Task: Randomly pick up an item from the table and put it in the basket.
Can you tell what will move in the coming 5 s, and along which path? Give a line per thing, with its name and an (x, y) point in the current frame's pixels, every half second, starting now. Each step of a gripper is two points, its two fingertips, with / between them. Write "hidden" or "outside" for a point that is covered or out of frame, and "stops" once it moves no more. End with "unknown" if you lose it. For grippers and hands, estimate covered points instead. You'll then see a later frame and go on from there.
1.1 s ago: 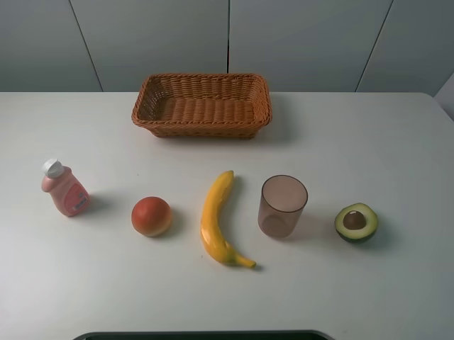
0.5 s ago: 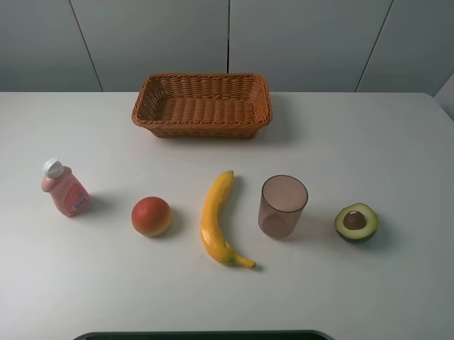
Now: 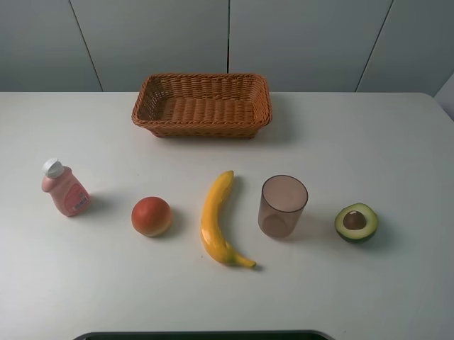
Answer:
halved avocado: (356, 222) (356, 222) (356, 222) (356, 222) (356, 222) (356, 222) (356, 222) (357, 223) (357, 223) (361, 182) hidden
black robot gripper: outside outside outside outside outside (399, 147)/(436, 152) (336, 207)/(394, 211) (335, 216)/(388, 218) (335, 225)/(381, 225) (337, 187)/(382, 185) outside

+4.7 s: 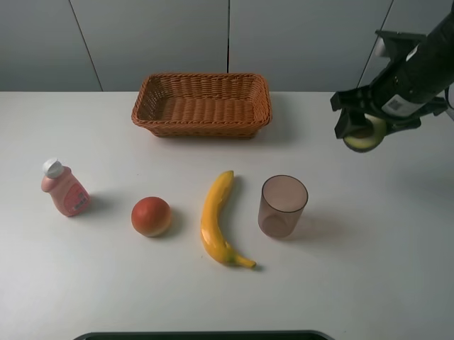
halved avocado: (365, 132) hidden (229, 78) (228, 90) (225, 102) stops
black robot gripper: (339, 137)/(387, 133) outside (214, 80)/(241, 79) (213, 92)/(241, 90) (208, 95)/(244, 86) outside outside outside outside outside outside

